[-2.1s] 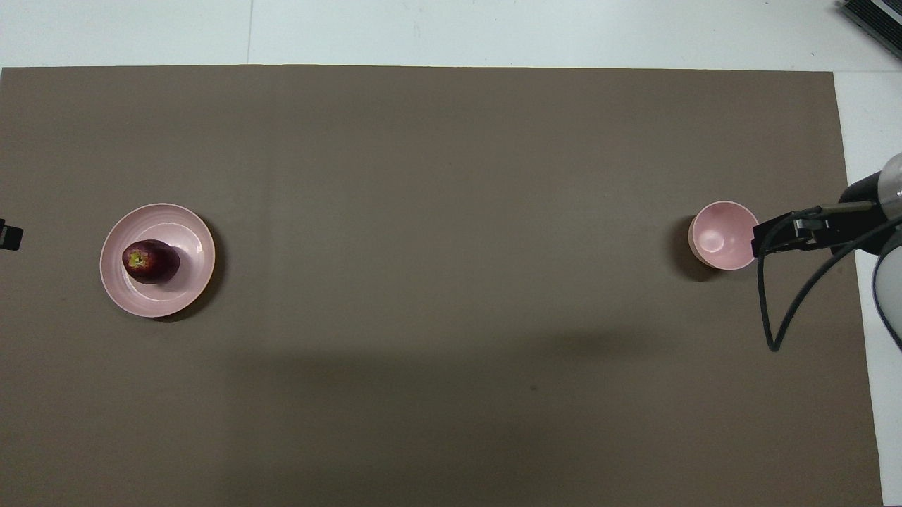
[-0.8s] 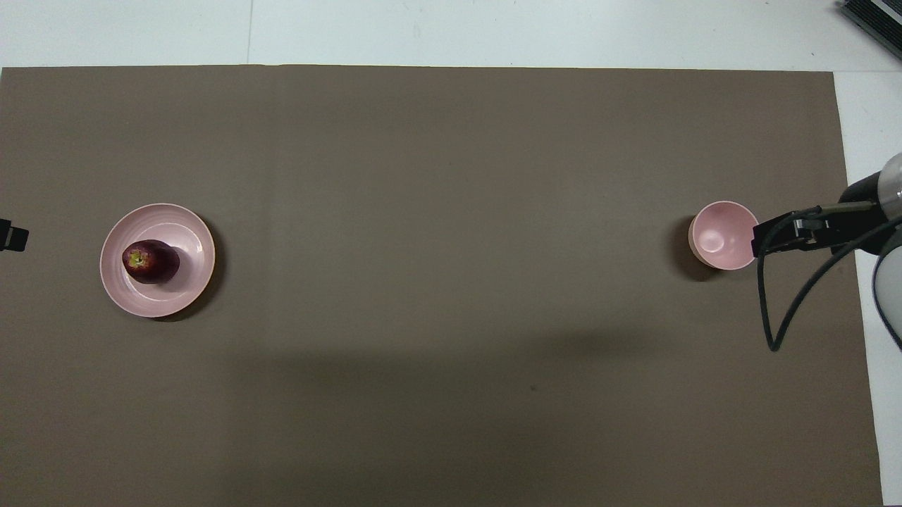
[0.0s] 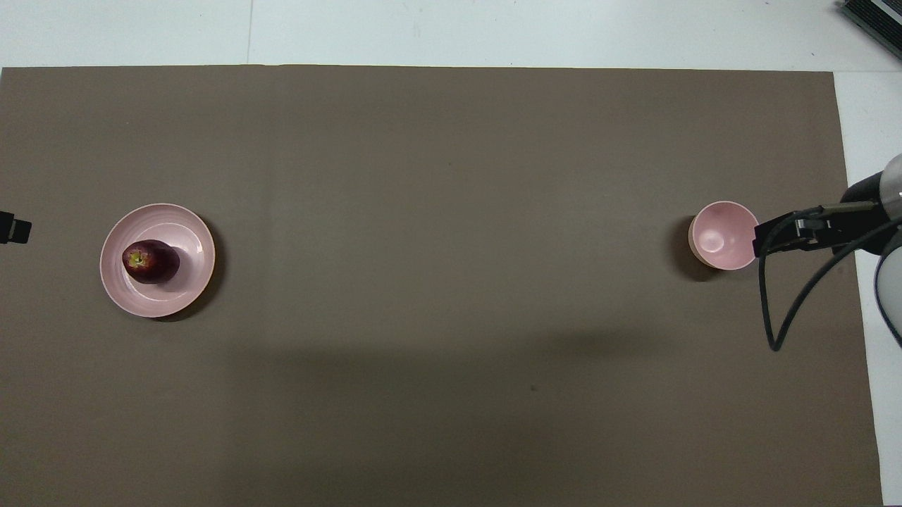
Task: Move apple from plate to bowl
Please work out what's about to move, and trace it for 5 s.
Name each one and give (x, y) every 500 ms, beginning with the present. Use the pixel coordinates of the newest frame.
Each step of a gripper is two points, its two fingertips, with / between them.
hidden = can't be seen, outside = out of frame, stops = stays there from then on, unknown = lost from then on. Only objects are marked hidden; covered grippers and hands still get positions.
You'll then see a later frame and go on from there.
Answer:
dark red apple: (151, 262) (151, 262) (151, 262) (151, 262) (150, 261) (148, 258) (144, 255) (213, 238) (299, 241) (360, 243) (395, 245)
robot's left gripper: (32, 229)/outside (88, 232)/(16, 221) (137, 246)/(76, 238) (160, 256)/(104, 251) (174, 263)/(122, 259) (165, 259)/(122, 257) (164, 254)/(121, 252) (237, 238)/(198, 238) (326, 239)/(294, 244) (377, 235)/(350, 247) (422, 239)/(396, 252)
robot's right gripper: (833, 246)/(759, 248) (833, 246)/(759, 248) (833, 246)/(759, 248) (832, 247)/(759, 249) (819, 256)/(748, 252) (779, 286)/(713, 263) (723, 300)/(668, 261) (649, 295)/(610, 241) (547, 286)/(518, 230) (484, 276)/(473, 218) (431, 282)/(427, 223)

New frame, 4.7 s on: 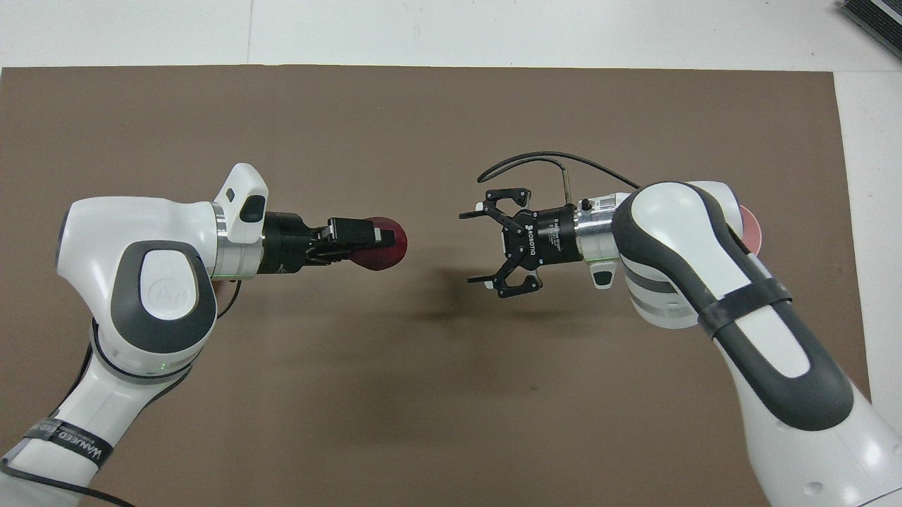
dark red apple: (376, 244) (402, 245) (412, 246) (420, 246) (420, 245) (424, 239) (457, 223) (528, 213) (602, 208) (697, 221) (758, 235)
robot's left gripper: (392, 236)/(367, 249) (433, 243)/(405, 255) (435, 244)/(408, 256) (435, 239)/(407, 251) (439, 240)/(403, 254) (392, 235)/(350, 244) (274, 231)/(220, 227) (162, 200)/(95, 193) (62, 215)/outside (50, 242)/outside (46, 250)/outside
robot's right gripper: (465, 277)/(458, 219) (428, 281)/(425, 222) (423, 277)/(423, 218) (421, 269)/(421, 223) (420, 266)/(421, 219) (423, 258)/(424, 211) (465, 243)/(460, 195) (539, 229)/(527, 184) (613, 218)/(594, 179) (738, 222)/(708, 193) (781, 231)/(747, 207)

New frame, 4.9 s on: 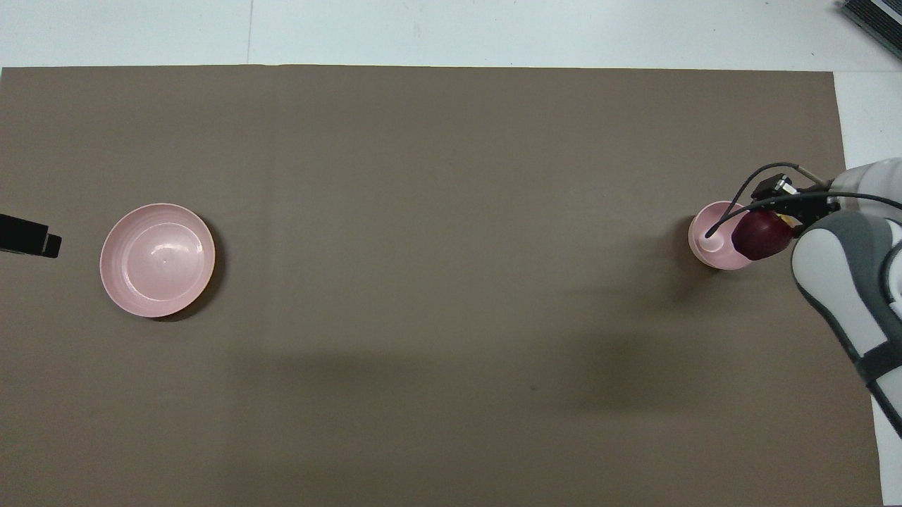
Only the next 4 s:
dark red apple: (762, 234) (745, 240) (734, 243) stops
robot's right gripper: (787, 230)/(753, 205) (766, 233)/(732, 213) (763, 230)/(724, 208) (778, 229)/(726, 206) (785, 219)/(726, 208) (810, 213)/(742, 213) (843, 250)/(768, 250) (856, 252)/(779, 251) (855, 252)/(778, 251)

